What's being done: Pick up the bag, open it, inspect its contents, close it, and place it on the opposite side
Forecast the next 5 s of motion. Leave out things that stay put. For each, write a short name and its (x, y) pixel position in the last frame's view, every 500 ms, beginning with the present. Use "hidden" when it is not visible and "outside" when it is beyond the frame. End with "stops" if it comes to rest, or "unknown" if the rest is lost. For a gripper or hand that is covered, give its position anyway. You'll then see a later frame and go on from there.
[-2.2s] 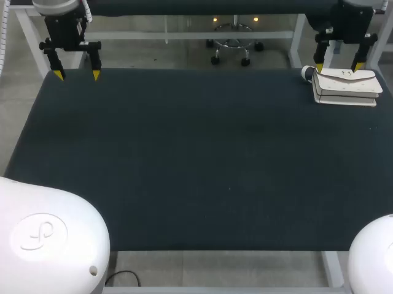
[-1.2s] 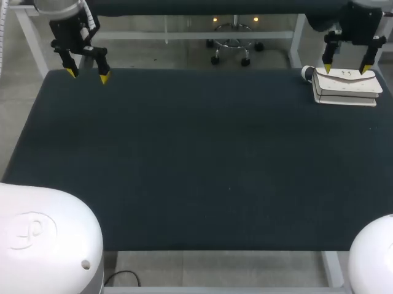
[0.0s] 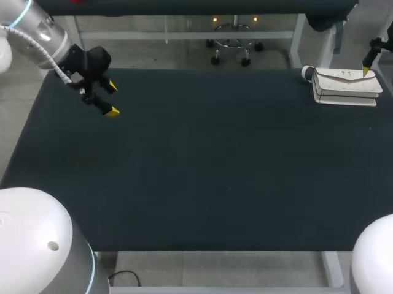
white handbag: (345, 86) (345, 86) (345, 86) (345, 86) (345, 86) (345, 86) (345, 87) (337, 88) (328, 90) (321, 97) (319, 101)
robot's left gripper: (113, 100) (116, 104) stops
robot's right gripper: (382, 78) (387, 81) (388, 83) (386, 86) (381, 89) (379, 90) (381, 89) (374, 89) (362, 94) (356, 101) (355, 105)

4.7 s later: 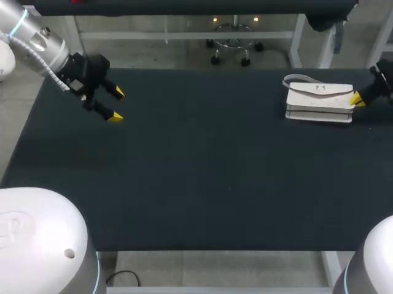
white handbag: (319, 100) (319, 102) (319, 102) (319, 102) (316, 102) (312, 104) (302, 105) (280, 110) (259, 114) (255, 115) (241, 120)
robot's right gripper: (354, 104) (359, 102) (356, 103) (353, 104) (349, 102) (344, 104) (335, 104) (310, 105) (290, 109) (289, 109) (272, 119)

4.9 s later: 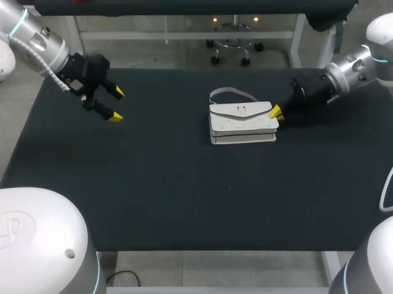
white handbag: (243, 119) (231, 123) (218, 127) (208, 130) (204, 129) (201, 128) stops
robot's right gripper: (275, 117) (260, 126) (249, 129) (241, 130) (236, 129) (233, 128) (237, 128) (247, 122) (244, 110) (242, 102) (239, 103)

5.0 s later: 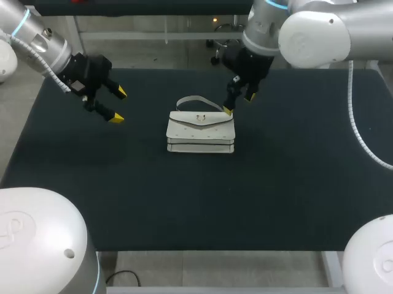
robot's left gripper: (120, 106) (122, 105) (128, 106) (130, 106) (136, 107) (148, 106) (155, 107) (159, 107) (159, 107) (162, 109) (170, 116)
robot's right gripper: (239, 103) (231, 112) (226, 125) (226, 126) (230, 132) (224, 135) (226, 131) (227, 132) (224, 135) (221, 137) (219, 138)

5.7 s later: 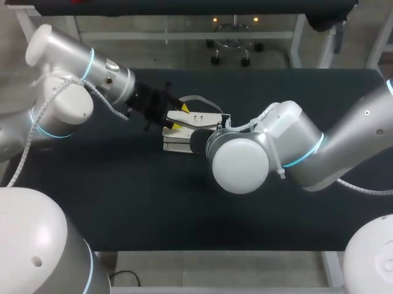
robot's left gripper: (182, 117) (183, 118) (185, 120) (186, 115) (185, 104) (183, 97) (182, 102) (185, 105) (189, 104) stops

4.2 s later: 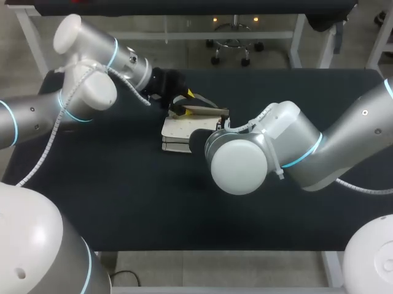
white handbag: (196, 126) (195, 123) (194, 120) (193, 116) (190, 112) (189, 108) (190, 102) stops
robot's left gripper: (190, 104) (191, 103) (189, 99) (186, 89) (182, 81) (179, 80) (178, 72) stops
robot's right gripper: (218, 138) (218, 138) (218, 137) (219, 133) (224, 120) (225, 108) (221, 94) (216, 90) (212, 92) (209, 99) (209, 101)

